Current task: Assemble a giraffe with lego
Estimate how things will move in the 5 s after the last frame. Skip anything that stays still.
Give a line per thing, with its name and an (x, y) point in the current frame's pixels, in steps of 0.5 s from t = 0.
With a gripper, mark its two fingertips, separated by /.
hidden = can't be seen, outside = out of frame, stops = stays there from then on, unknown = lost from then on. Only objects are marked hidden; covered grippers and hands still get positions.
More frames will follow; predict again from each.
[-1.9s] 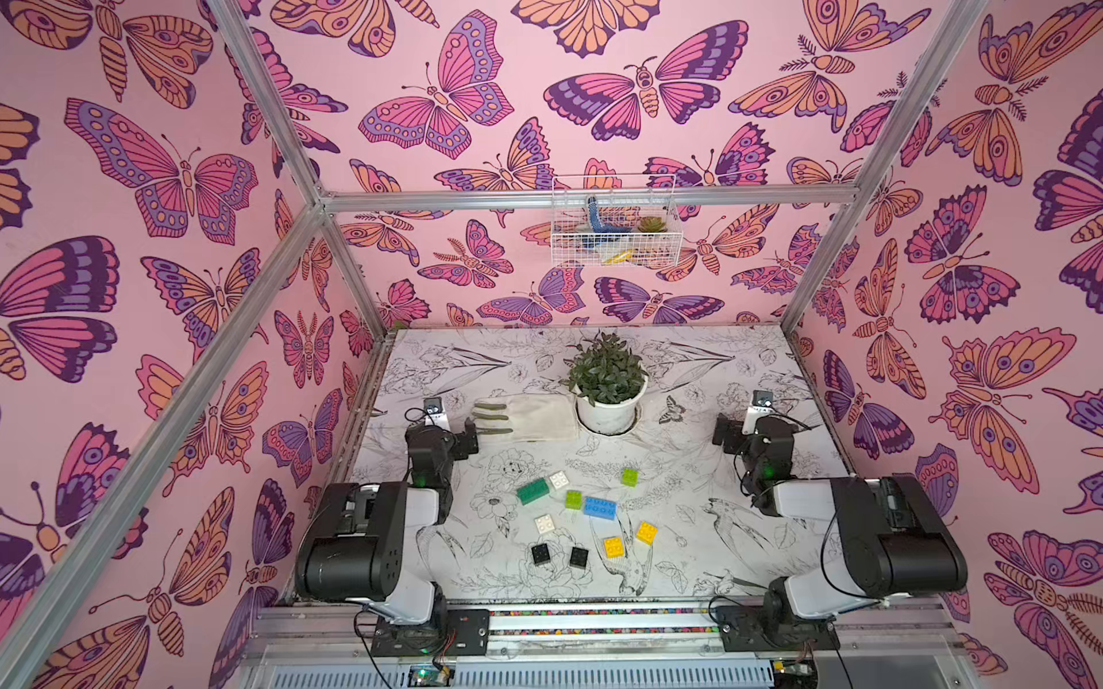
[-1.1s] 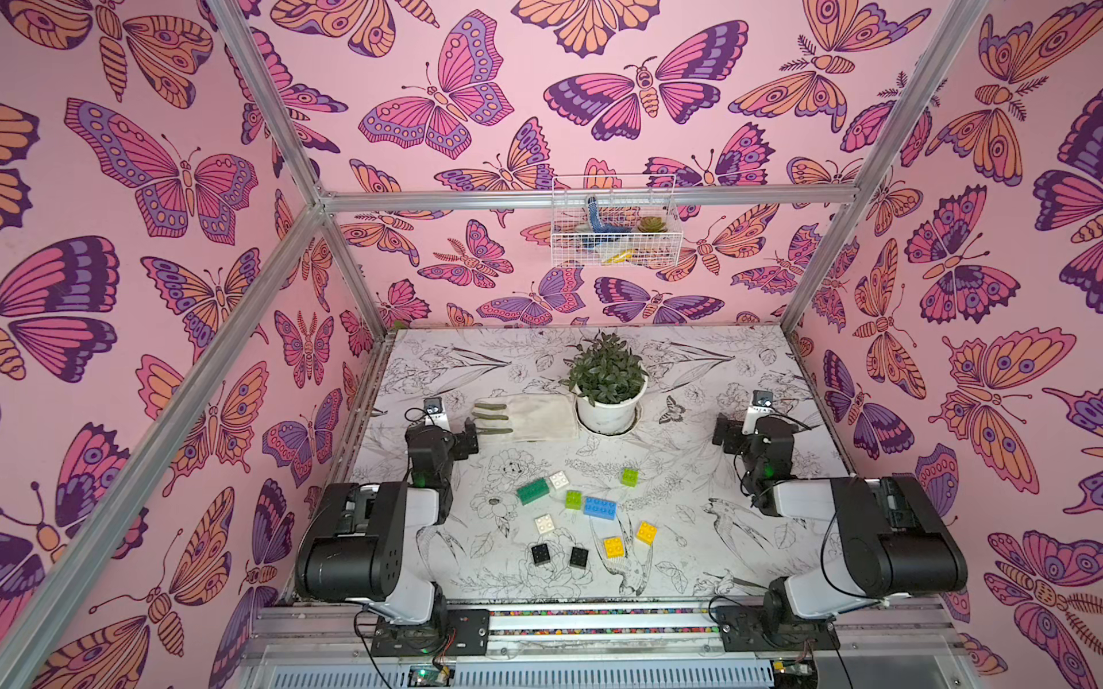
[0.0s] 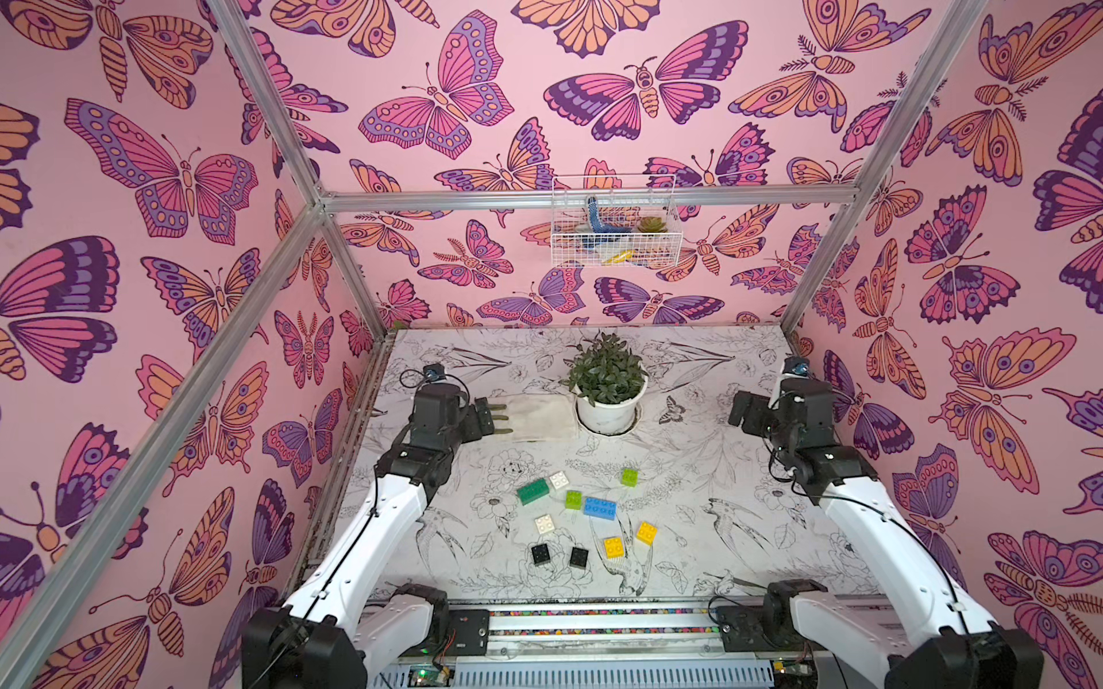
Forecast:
robot's left gripper: (440, 416)/(485, 406) (492, 492)/(539, 478) (500, 540)/(545, 524) (487, 561)/(534, 544) (487, 562)/(535, 549) (488, 563)/(536, 551) (488, 564)/(536, 554) (487, 565)/(536, 555) (486, 565)/(536, 560) (497, 555)/(546, 563) (497, 556)/(545, 564)
robot's right gripper: (741, 397)/(790, 409) (679, 483)/(727, 485) (658, 529)/(700, 522) (625, 530)/(667, 532) (631, 537)/(664, 540) (631, 536)/(660, 539) (638, 534)/(653, 536) (635, 525)/(651, 525) (601, 532)/(617, 529) (603, 538)/(619, 536) (603, 542)/(618, 539)

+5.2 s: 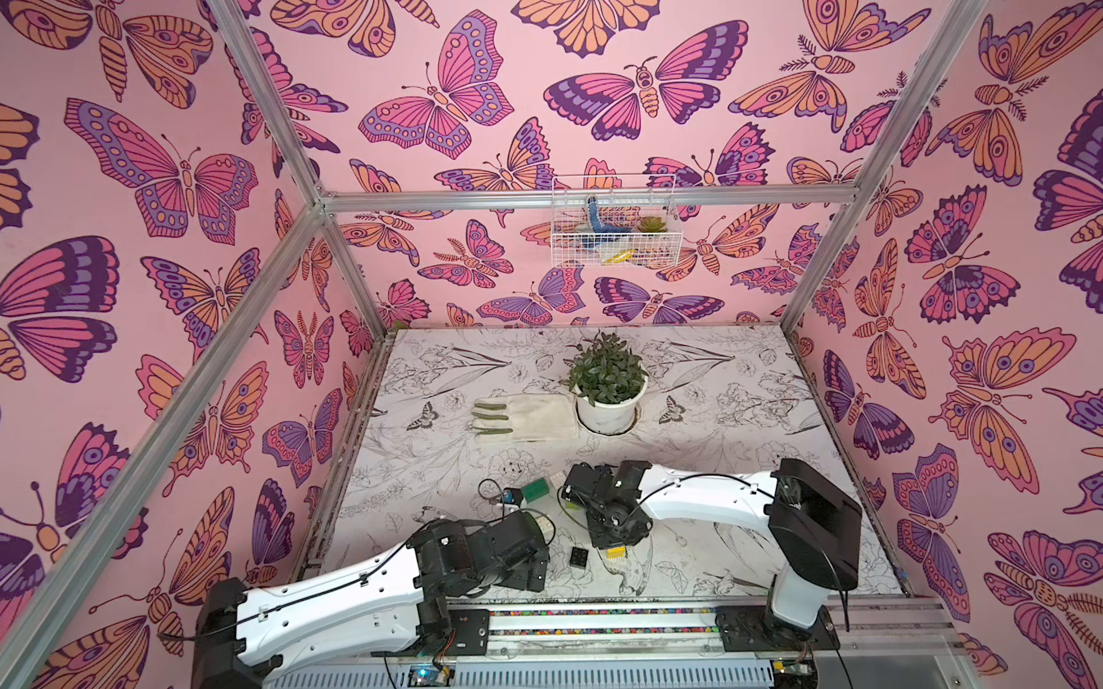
robot's left gripper: (497, 556)/(545, 564) (496, 558)/(544, 565) (496, 558)/(545, 556) (511, 553)/(560, 547) (521, 564)/(559, 553) (530, 564)/(558, 554) (530, 558)/(555, 550) (535, 556)/(550, 551) (574, 549)/(590, 550) stops
robot's right gripper: (603, 542)/(618, 539) (603, 542)/(619, 540) (597, 532)/(632, 528) (612, 495)/(660, 496) (630, 494)/(678, 494) (642, 494)/(690, 495) (645, 496)/(692, 497) (649, 495)/(695, 497) (664, 502)/(711, 508) (675, 502)/(721, 513) (676, 502)/(722, 513)

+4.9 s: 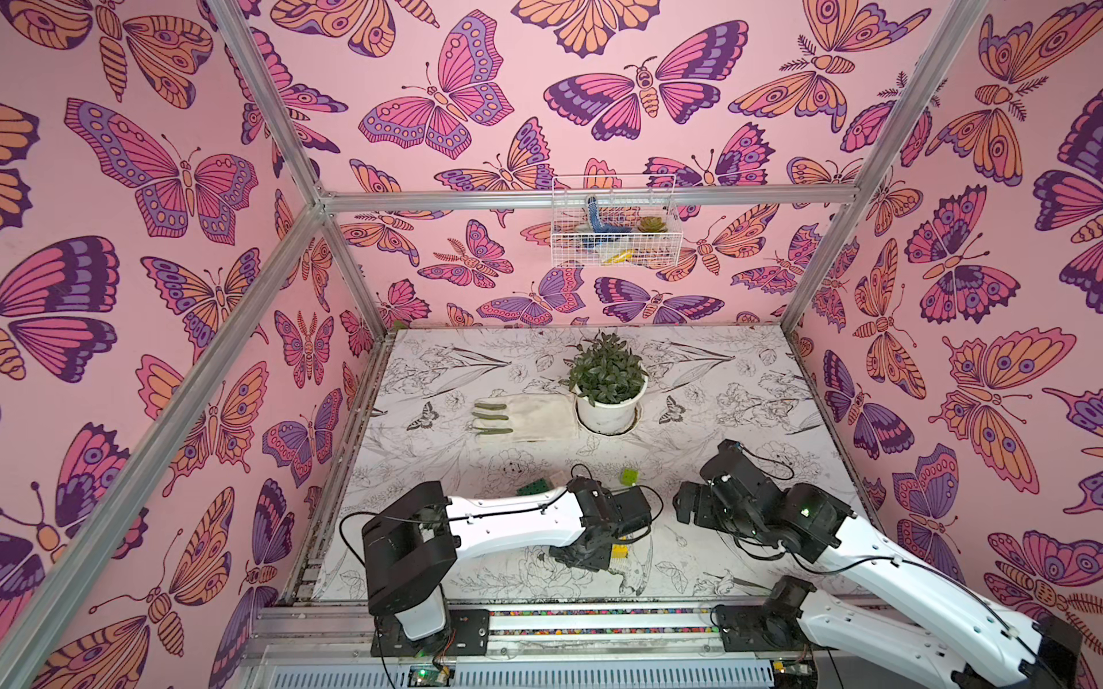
robot's left gripper: (571, 554)/(587, 558) (574, 552)/(590, 555) (572, 555)/(588, 559) (571, 557)/(586, 563) (571, 559)/(586, 564) (572, 557)/(588, 559) (577, 550)/(592, 552) (576, 547)/(591, 547) (545, 551)/(579, 552) (527, 538)/(565, 533) (486, 554)/(526, 538)
robot's right gripper: (676, 502)/(722, 513) (676, 501)/(722, 513) (677, 501)/(723, 513) (678, 500)/(724, 512) (681, 498)/(727, 511) (676, 483)/(724, 490) (674, 483)/(721, 487) (673, 484)/(720, 488) (672, 486)/(719, 487) (656, 476)/(700, 467) (600, 498)/(631, 469)

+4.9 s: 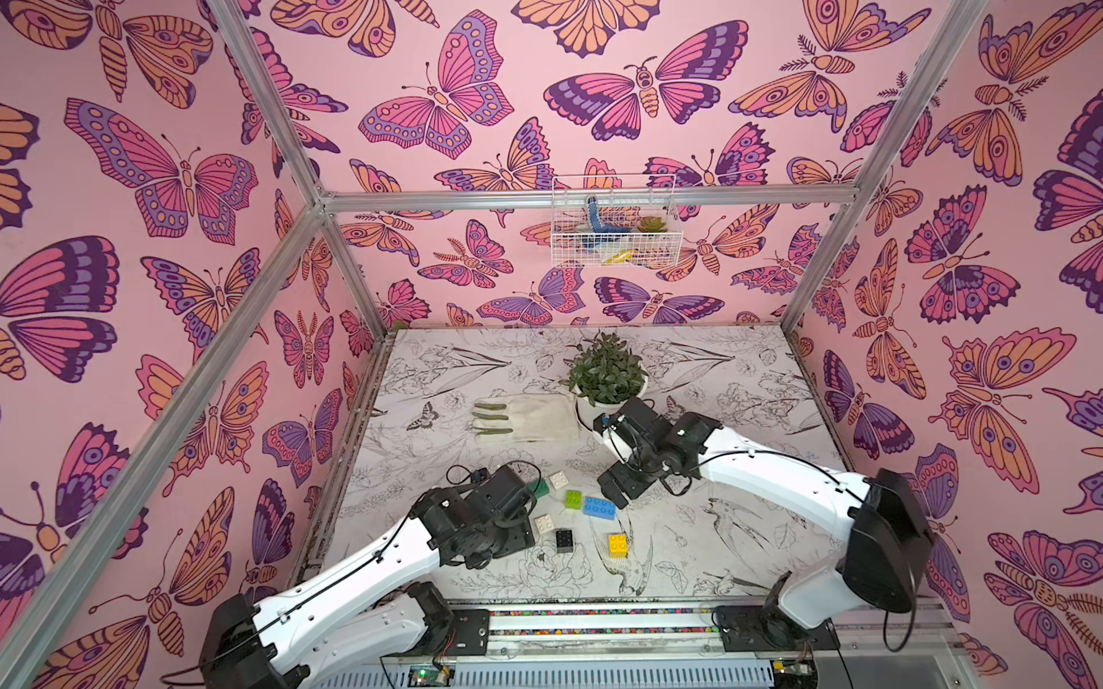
long blue brick: (600, 506) hidden hidden hidden (615, 484) (634, 489) (638, 490) (639, 491) (639, 492) (635, 497) (630, 504)
robot's left gripper: (490, 549)/(528, 534) (477, 567)/(521, 548) (476, 567)/(519, 548) (479, 565)/(521, 547) (500, 558)/(536, 542) (523, 545)/(557, 531) (537, 548)/(570, 535) (536, 557)/(570, 544) (533, 559)/(567, 546) (522, 561)/(555, 545) (534, 562)/(568, 549)
robot's right gripper: (604, 493)/(637, 466) (591, 520)/(613, 488) (592, 521)/(606, 498) (596, 510)/(602, 499) (610, 483)/(618, 471) (629, 499)/(637, 486) (633, 502)/(641, 489) (633, 502)/(641, 488) (633, 503)/(641, 489) (629, 509)/(635, 495) (627, 511)/(634, 498)

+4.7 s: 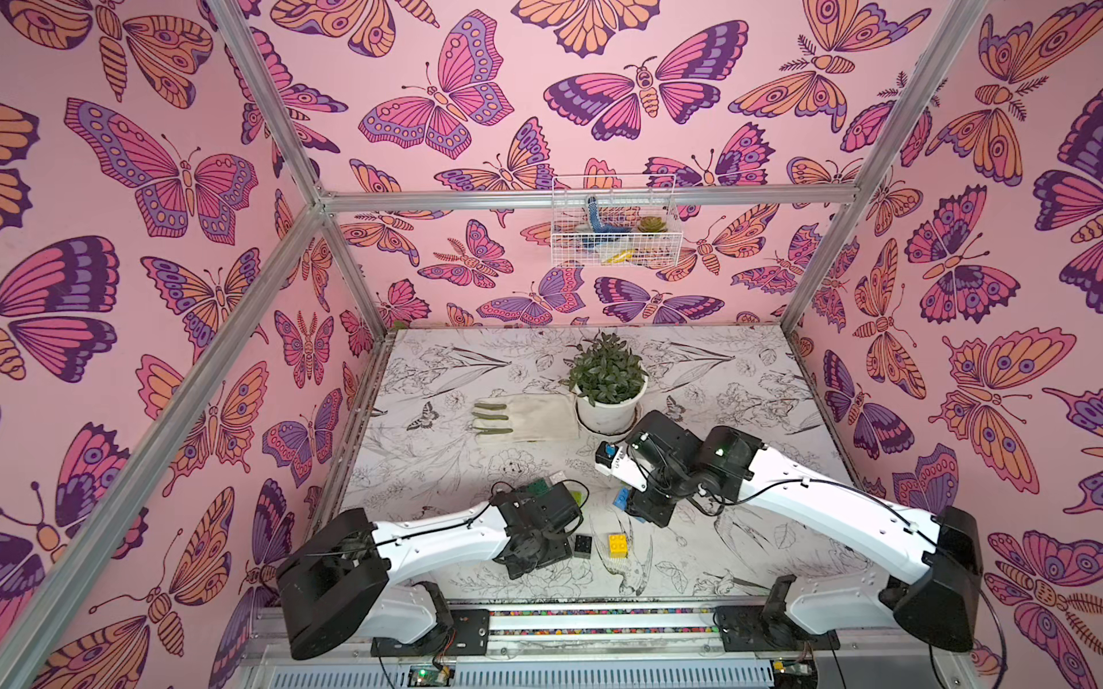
long blue brick: (632, 500) (629, 507) (625, 515) (614, 525) (597, 537) (605, 533) (623, 532) (630, 537) (631, 540) (634, 543) (637, 547)
robot's left gripper: (527, 564)/(562, 551) (539, 560)/(573, 547) (531, 561)/(568, 546) (490, 577)/(529, 557) (483, 582)/(523, 561) (495, 576)/(535, 556) (534, 552)/(572, 536) (545, 549)/(583, 533) (544, 553)/(582, 538) (545, 557)/(582, 542) (544, 563)/(582, 547)
robot's right gripper: (626, 511)/(633, 498) (627, 511)/(634, 497) (626, 514)/(632, 500) (609, 536)/(611, 520) (594, 546)/(593, 530) (606, 541)/(606, 525) (621, 540)/(622, 523) (629, 543)/(630, 526) (630, 547)/(631, 529) (633, 551)/(633, 533) (636, 557)/(636, 539)

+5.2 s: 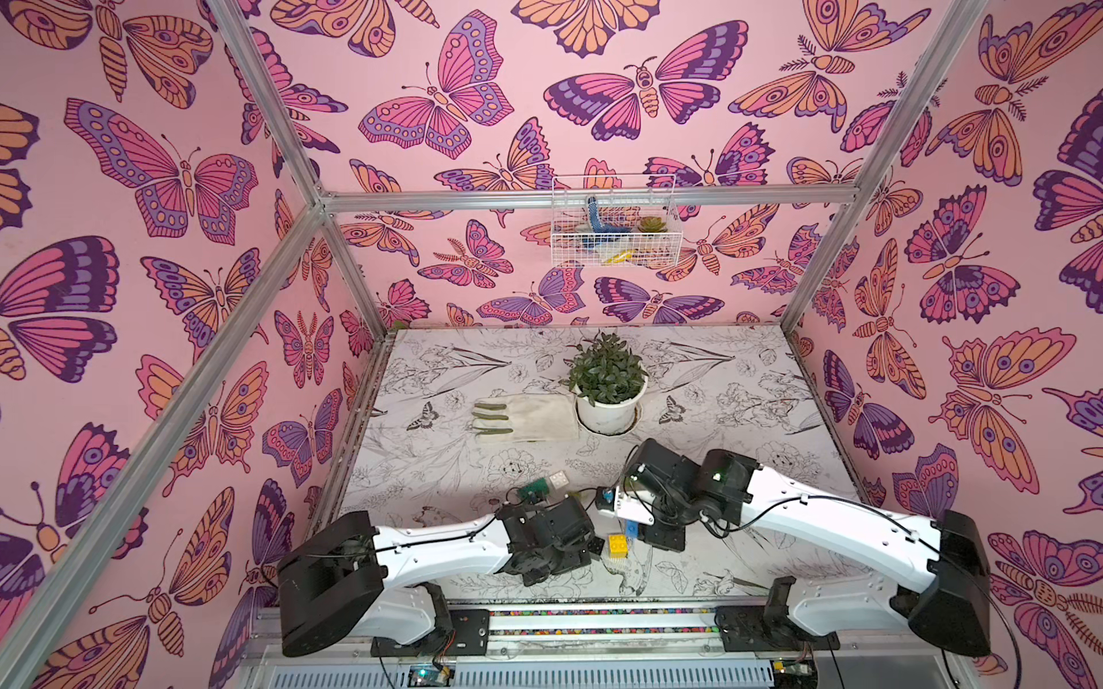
long blue brick: (639, 531) (627, 534) (615, 537) (603, 541) (602, 542) (602, 542) (601, 542) (600, 541) (607, 543) stops
robot's left gripper: (545, 569)/(583, 555) (524, 570)/(566, 552) (504, 569)/(549, 556) (490, 577)/(535, 561) (488, 574)/(532, 558) (484, 575)/(528, 558) (480, 577)/(524, 560) stops
robot's right gripper: (639, 539)/(641, 522) (640, 533)/(643, 517) (612, 543)/(613, 527) (601, 550)/(601, 534) (600, 549)/(601, 533) (600, 551)/(602, 535) (600, 552)/(602, 536) (597, 547)/(599, 531) (607, 548)/(609, 532) (610, 550)/(612, 534) (616, 553)/(618, 537)

